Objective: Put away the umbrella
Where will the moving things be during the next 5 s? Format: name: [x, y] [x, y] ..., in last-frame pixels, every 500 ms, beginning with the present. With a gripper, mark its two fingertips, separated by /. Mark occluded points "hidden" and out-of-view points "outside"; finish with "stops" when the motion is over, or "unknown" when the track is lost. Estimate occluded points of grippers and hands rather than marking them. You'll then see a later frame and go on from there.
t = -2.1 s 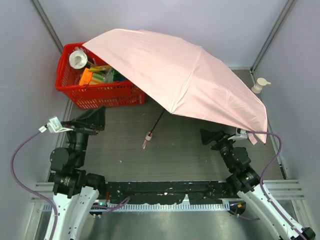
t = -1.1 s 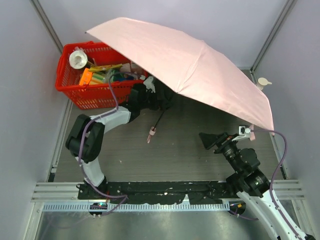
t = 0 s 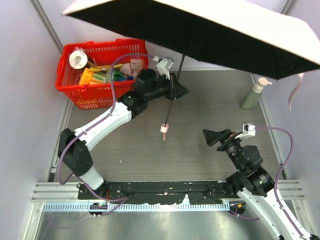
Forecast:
pink umbrella: [201, 37] [200, 33] [201, 42] [202, 52] [197, 82] [188, 111] [190, 62] [191, 79] [192, 97] [191, 91] [189, 74]
robot's left gripper: [188, 90]/[189, 90] [201, 99]/[202, 99] [196, 117]/[198, 118] [194, 119]/[195, 119] [182, 119]/[197, 128] [206, 130]/[206, 133] [203, 124]/[203, 124] [190, 120]/[190, 121] [185, 121]/[197, 128] [204, 135]/[205, 135] [201, 130]/[202, 130]
robot's right gripper: [204, 129]/[215, 132] [211, 95]/[222, 98] [192, 74]/[200, 77] [190, 74]/[192, 75] [186, 81]/[186, 81] [207, 87]/[206, 85] [197, 70]/[197, 68] [184, 74]/[190, 76] [179, 83]/[180, 82] [190, 83]/[189, 82] [191, 67]/[192, 65]

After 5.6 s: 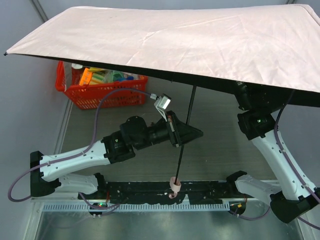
pink umbrella: [187, 55] [188, 54] [189, 52] [191, 53] [200, 61] [205, 65] [200, 56] [198, 55] [196, 55] [196, 54] [197, 58]
robot's left gripper: [202, 132]/[203, 132] [203, 132]/[203, 132] [205, 130]/[205, 130] [202, 128]/[203, 128] [203, 136]/[204, 137] [213, 125]/[214, 125] [211, 120]/[212, 120] [208, 121]/[208, 121] [209, 120]/[209, 120] [209, 120]/[210, 120] [210, 124]/[210, 124]
robot's right gripper: [208, 45]/[205, 49] [203, 43]/[200, 47] [199, 42]/[198, 43] [199, 52]/[198, 55] [206, 77]/[206, 79] [198, 103]/[198, 103] [202, 79]/[203, 85] [197, 58]/[198, 65] [201, 46]/[199, 53] [197, 45]/[196, 50] [193, 52]/[193, 55]

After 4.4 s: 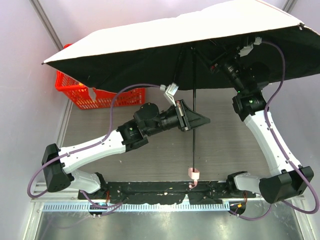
pink umbrella: [196, 53] [197, 58] [199, 56] [204, 65] [215, 71] [225, 63] [238, 65] [220, 89] [201, 88] [207, 73] [212, 87]
robot's left gripper: [209, 120]/[210, 120] [209, 124]/[210, 124] [210, 125]/[210, 125] [202, 129]/[203, 129] [199, 130]/[204, 130] [213, 138]/[215, 139] [225, 143]/[225, 143] [206, 159]/[207, 159] [204, 144]/[205, 144] [201, 130]/[201, 130] [200, 144]/[200, 144]
robot's right gripper: [198, 45]/[197, 50] [193, 50]/[193, 55] [196, 52]/[196, 54] [191, 87]/[191, 89] [192, 85]/[192, 87] [210, 73]/[210, 75] [224, 77]/[225, 80] [198, 107]/[199, 109] [187, 117]/[188, 119] [185, 111]/[185, 112] [196, 100]/[199, 108]

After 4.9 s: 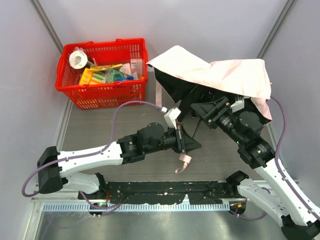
pink umbrella: [212, 87] [209, 87] [207, 86] [208, 86] [209, 89] [196, 97] [193, 98] [190, 103] [187, 109] [188, 111] [184, 122]
robot's left gripper: [200, 143]/[200, 143] [198, 143]/[198, 143] [200, 142]/[200, 142] [204, 141]/[205, 141] [209, 150]/[209, 151] [201, 137]/[201, 137] [201, 128]/[201, 128] [167, 142]/[176, 145] [129, 129]/[137, 138] [145, 122]/[158, 124] [131, 108]/[140, 105]
robot's right gripper: [192, 104]/[196, 111] [208, 91]/[208, 98] [204, 87]/[204, 92] [205, 89]/[205, 91] [204, 98]/[205, 99] [193, 122]/[194, 123] [193, 114]/[194, 115] [191, 115]/[193, 115] [199, 116]/[202, 115] [197, 117]/[199, 115] [194, 127]/[196, 123]

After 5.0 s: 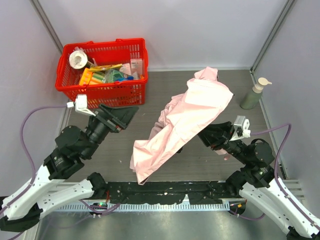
pink umbrella: [184, 122] [182, 125] [170, 124] [161, 130] [158, 131] [162, 130] [167, 136] [169, 133] [165, 128] [156, 125] [149, 123]
robot's left gripper: [130, 109]/[139, 105] [175, 110]/[182, 107] [171, 107]/[174, 108] [154, 111]/[158, 112] [160, 114]/[164, 115] [165, 112]/[169, 112] [148, 110]/[155, 111] [164, 113]/[173, 112] [175, 107]/[177, 107] [153, 97]/[156, 96] [145, 96]/[149, 94]
robot's right gripper: [194, 127]/[196, 123] [191, 127]/[193, 124] [190, 130]/[196, 127] [194, 135]/[199, 129] [175, 140]/[179, 133] [169, 140]/[170, 139] [173, 141]/[174, 140] [174, 140]/[174, 139] [174, 139]/[175, 138] [180, 140]/[189, 135] [175, 144]/[178, 134]

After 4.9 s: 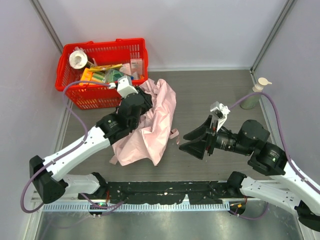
pink umbrella: [149, 123] [149, 123] [152, 125] [156, 125] [160, 124] [164, 124] [166, 122] [170, 114] [173, 108] [173, 121] [171, 127]
robot's left gripper: [145, 96]/[149, 95] [148, 96]/[152, 94] [149, 104]/[153, 102] [157, 111]/[160, 111] [162, 115]/[165, 117] [154, 113]/[157, 115] [154, 113]/[157, 114] [160, 100]/[163, 101] [165, 95]/[167, 96] [156, 116]/[156, 121] [159, 124]/[159, 129]
robot's right gripper: [178, 145]/[182, 136] [154, 145]/[160, 136] [156, 128]/[156, 128] [159, 130]/[160, 129] [185, 131]/[194, 125] [189, 134]/[201, 129] [180, 132]/[184, 131] [175, 138]/[176, 138] [187, 148]/[194, 145] [190, 137]/[196, 129] [195, 136]/[203, 127]

